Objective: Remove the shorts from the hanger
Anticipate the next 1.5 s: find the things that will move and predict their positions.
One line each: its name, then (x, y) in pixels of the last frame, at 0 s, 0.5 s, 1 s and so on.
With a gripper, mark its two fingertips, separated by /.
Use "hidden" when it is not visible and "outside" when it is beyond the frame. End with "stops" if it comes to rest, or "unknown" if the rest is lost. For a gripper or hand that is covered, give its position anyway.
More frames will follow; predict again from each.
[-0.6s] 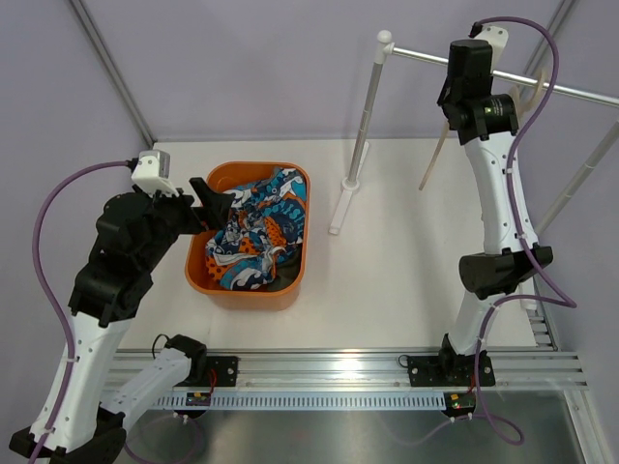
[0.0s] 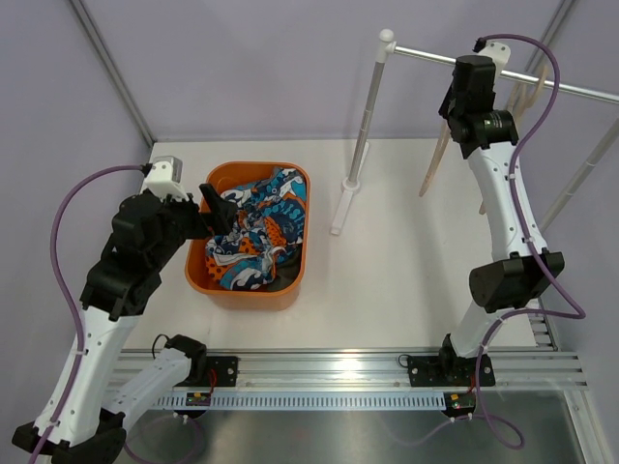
robot's left gripper: (199, 205)/(235, 204) (197, 210)/(233, 209) (197, 222)/(234, 224) (201, 240)/(236, 244)
robot's right gripper: (457, 104)/(458, 104) (442, 110)/(472, 120) (445, 127)/(483, 140) (420, 202)/(452, 205)

